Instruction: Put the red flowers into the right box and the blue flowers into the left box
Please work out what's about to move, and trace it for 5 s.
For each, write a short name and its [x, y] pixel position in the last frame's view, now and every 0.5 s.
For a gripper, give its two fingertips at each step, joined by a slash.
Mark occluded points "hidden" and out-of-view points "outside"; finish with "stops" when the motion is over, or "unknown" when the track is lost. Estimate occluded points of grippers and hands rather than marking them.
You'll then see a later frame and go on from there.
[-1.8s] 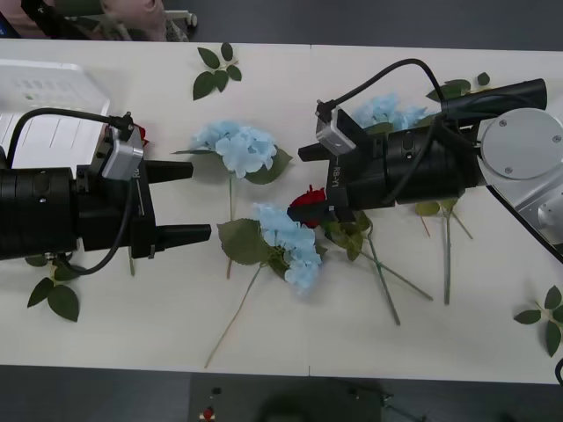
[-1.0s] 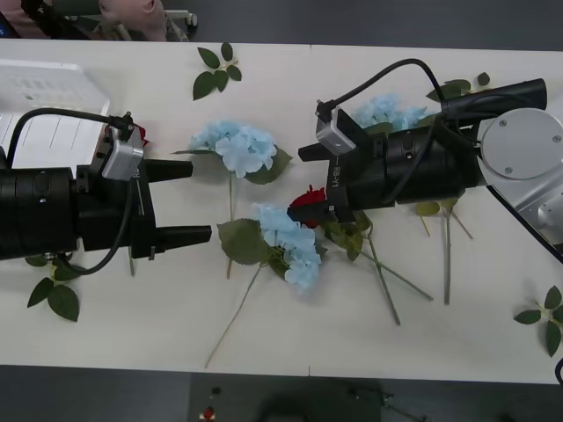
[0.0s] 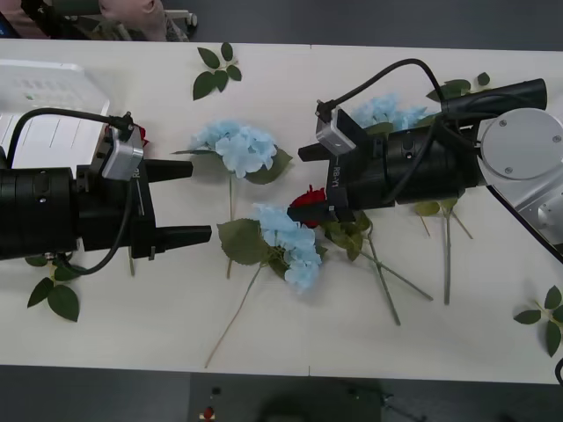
red rose: [126, 183] [126, 183] [126, 183] [126, 183] [126, 183] [126, 183] [128, 183] [138, 170] [166, 108] [294, 63] [374, 70]
red rose: [447, 209] [447, 209] [447, 209] [447, 209] [447, 209] [447, 209] [449, 209] [468, 194] [527, 131] hidden hidden
left gripper: [192, 169]/[210, 233] [192, 169]/[210, 233] [193, 170]/[211, 234] [128, 154]/[136, 156] [109, 164]/[115, 166] [112, 172]/[134, 175] [120, 180]/[147, 184] [143, 176]/[151, 177] [172, 122]/[177, 124] [310, 58]/[316, 61] [395, 74]/[400, 76]
right gripper: [299, 154]/[288, 213] [299, 154]/[288, 213] [301, 163]/[290, 221] [371, 171]/[357, 181] [468, 155]/[450, 157] [464, 167]/[440, 164] [457, 176]/[434, 170] [459, 165]/[452, 164] [522, 109]/[515, 110] outside outside

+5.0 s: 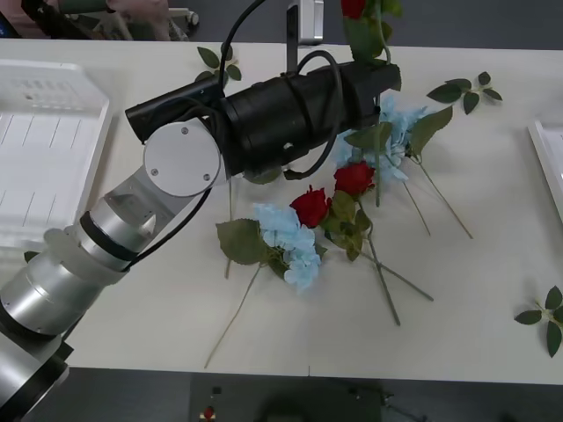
red rose: [374, 70] [371, 74] [371, 74] [371, 74] [371, 74] [372, 74] [373, 73] [377, 71] [394, 83] [406, 104] hidden
left gripper: [395, 74]/[400, 76] [392, 76]/[398, 79] [392, 76]/[398, 79] [392, 76]/[398, 79] [392, 76]/[398, 79] [392, 76]/[397, 79] [392, 76]/[397, 79] [388, 74]/[397, 77] [348, 59]/[371, 61] [255, 93]/[277, 92] [190, 171]/[205, 174]
right gripper: outside outside [486, 117]/[462, 131] [446, 137]/[423, 156] [384, 160]/[361, 186] [341, 160]/[316, 185] [317, 151]/[298, 165] [311, 155]/[306, 160] [335, 168]/[330, 172] [370, 187]/[366, 191] outside

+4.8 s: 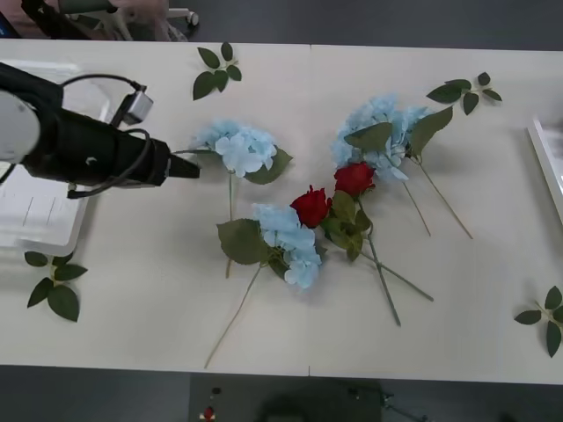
blue hydrangea: [235, 174] [234, 174] [234, 174] [186, 155] [67, 107] [9, 151] stops
blue hydrangea: [267, 262] [267, 262] [267, 262] [267, 262] [267, 262] [267, 262] [267, 262] [267, 262] [267, 262] [228, 228] [131, 143]
blue hydrangea: [408, 148] [408, 148] [408, 148] [408, 148] [408, 148] [408, 148] [405, 148] [439, 126] [496, 103] [499, 126] [499, 148]
blue hydrangea: [375, 155] [375, 155] [375, 155] [375, 155] [375, 155] [375, 155] [374, 153] [399, 131] [430, 131] [420, 178] [427, 178]
left gripper: [183, 169]/[200, 172] [201, 174]/[214, 177] [218, 178]/[227, 181] [175, 161]/[182, 164] [42, 111]/[49, 113] outside outside [229, 219]/[252, 226] [243, 273]/[272, 282] [210, 240]/[237, 252] [107, 153]/[124, 161]
right gripper: outside outside outside outside [503, 172]/[482, 178] [435, 190]/[411, 190] [418, 178]/[404, 178] [439, 145]/[432, 146] [490, 116]/[483, 118] [509, 138]/[501, 142] [536, 162]/[528, 166]

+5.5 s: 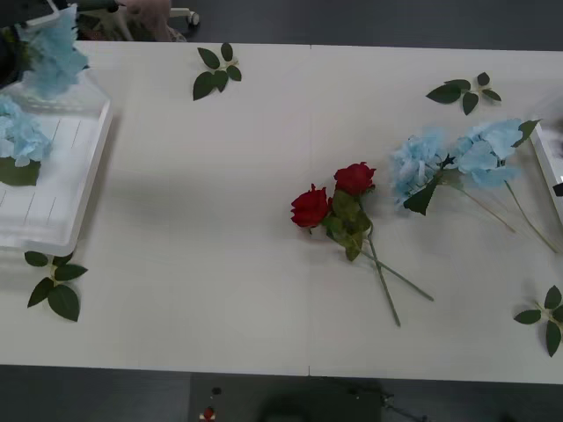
blue hydrangea: [33, 58] [38, 87] [43, 116] [46, 134] stops
blue hydrangea: [498, 169] [493, 170] [488, 171] [499, 141] [511, 81] [451, 51] [355, 35] [298, 44] [236, 52] [173, 58] [110, 65]
left gripper: [4, 67]/[11, 70] [4, 83]/[21, 87] [4, 99]/[32, 103] [83, 128]/[113, 131] [227, 157]/[253, 164] [262, 159]/[292, 173] [277, 159]/[305, 175] [322, 158]/[341, 167] [290, 157]/[303, 163] [206, 157]/[215, 161] [121, 156]/[127, 159]
right gripper: [561, 186]/[554, 190] [534, 187]/[525, 189] [504, 188]/[497, 189] [498, 159]/[492, 160] [511, 105]/[505, 108] [448, 69]/[442, 73] [344, 45]/[339, 49] [292, 60]/[287, 64] [277, 69]/[269, 73] [286, 74]/[273, 78] [295, 79]/[277, 84]

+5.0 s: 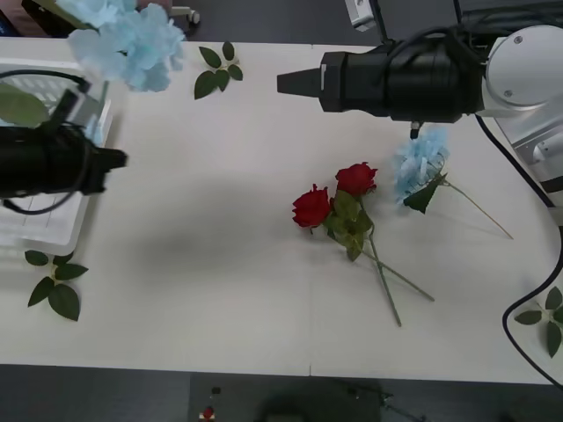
blue hydrangea: [110, 65] [72, 123] [34, 182] [26, 193] stops
blue hydrangea: [434, 178] [434, 178] [434, 178] [434, 178] [423, 182] [421, 137] [399, 89] [344, 56] [301, 30] stops
left gripper: [121, 156]/[127, 159] outside outside outside [208, 170]/[227, 206] [219, 165]/[236, 210] [233, 157]/[251, 206] [252, 145]/[272, 186] [269, 134]/[289, 166] [282, 129]/[294, 146] [296, 123]/[299, 127]
right gripper: [295, 79]/[277, 84] [386, 127]/[365, 130] [478, 175]/[452, 177] [481, 206]/[453, 204] [449, 210]/[435, 205] [421, 160]/[413, 160] [381, 109]/[377, 114] [322, 75]/[318, 79] [275, 47]/[271, 51] stops

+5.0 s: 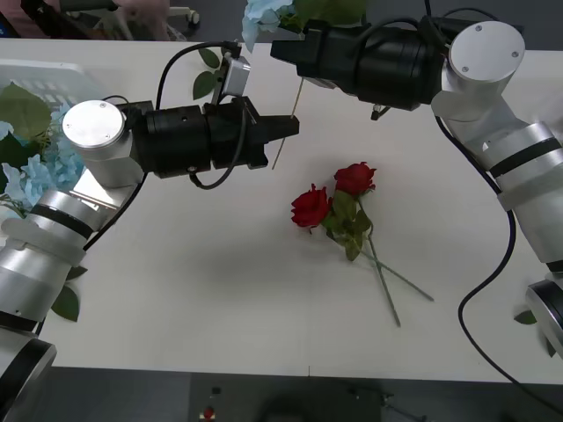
red rose: [364, 229] [364, 229] [364, 229] [364, 229] [364, 229] [365, 229] [369, 229] [381, 227] [394, 210] [452, 153] [542, 102]
red rose: [347, 236] [347, 236] [347, 236] [347, 236] [347, 236] [347, 236] [347, 236] [348, 235] [350, 231] [355, 220] [355, 219]
blue hydrangea: [301, 30] [185, 51] [22, 92] hidden hidden hidden hidden hidden hidden hidden hidden
left gripper: [296, 123]/[299, 127] [169, 129]/[172, 133] outside outside outside outside [165, 184]/[171, 245] [170, 167]/[182, 230] [201, 184]/[211, 248] [188, 184]/[196, 248] [188, 185]/[199, 246]
right gripper: [275, 47]/[271, 51] [295, 56]/[276, 60] [350, 139]/[331, 143] [396, 182]/[376, 185] [398, 209]/[378, 209] [373, 216]/[355, 213] [371, 215]/[363, 212] [380, 218]/[373, 215] [389, 202]/[382, 200] [448, 146]/[441, 143] [531, 102]/[524, 98]

